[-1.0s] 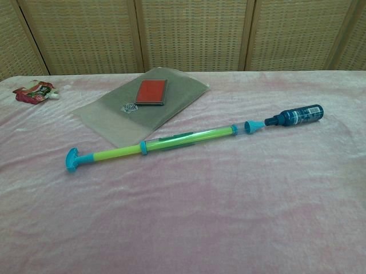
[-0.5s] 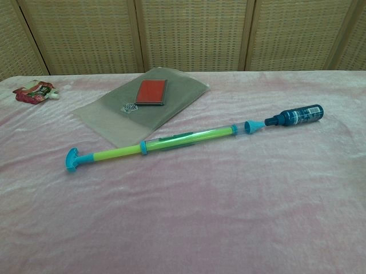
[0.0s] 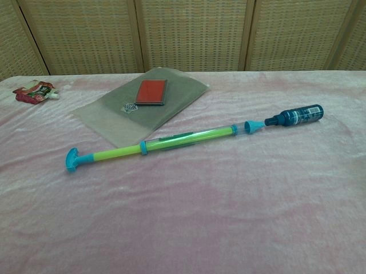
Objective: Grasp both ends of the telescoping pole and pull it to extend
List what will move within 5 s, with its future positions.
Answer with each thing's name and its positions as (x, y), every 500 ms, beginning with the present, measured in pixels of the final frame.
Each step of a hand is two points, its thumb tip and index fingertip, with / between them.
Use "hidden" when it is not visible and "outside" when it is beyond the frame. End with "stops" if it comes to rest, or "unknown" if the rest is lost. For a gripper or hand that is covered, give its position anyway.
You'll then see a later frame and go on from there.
green and blue telescoping pole: (166, 142) (166, 142) (166, 142) (166, 142) (168, 145) (172, 146) (172, 135) (180, 122) (189, 112) (195, 104) (198, 102)
left robot hand: outside (25, 137)/(35, 119) (81, 150)/(90, 135) (92, 157)/(99, 144) (94, 165)/(100, 153) (91, 159)/(97, 149) (83, 137)/(90, 128) (85, 118)/(91, 109) (88, 111)/(95, 101) (90, 105)/(96, 95) (91, 105)/(97, 95)
right robot hand: outside outside outside outside outside outside outside (365, 88)/(354, 38) (353, 119)/(334, 69) (322, 124)/(308, 87) (315, 121)/(304, 93)

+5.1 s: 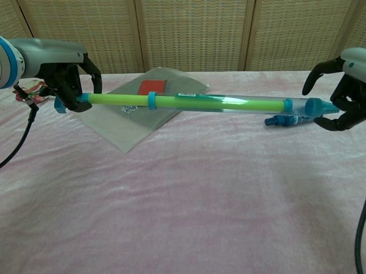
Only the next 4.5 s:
green and blue telescoping pole: (198, 102) (202, 103) (202, 105) (202, 104) (202, 104) (202, 103) (202, 101) (203, 136) (207, 161) (210, 163)
left robot hand: (91, 106)/(97, 95) (93, 107)/(100, 96) (90, 107)/(97, 96) (83, 107)/(90, 97) (65, 112)/(71, 101) (52, 112)/(58, 102) (41, 114)/(48, 103) (39, 125)/(56, 102) (36, 143)/(65, 99) (24, 101)/(35, 54)
right robot hand: (315, 120)/(304, 94) (316, 123)/(304, 94) (317, 123)/(312, 105) (326, 122)/(321, 104) (348, 117)/(343, 100) (361, 114)/(356, 96) (365, 112)/(364, 95) (365, 113)/(364, 81) outside outside

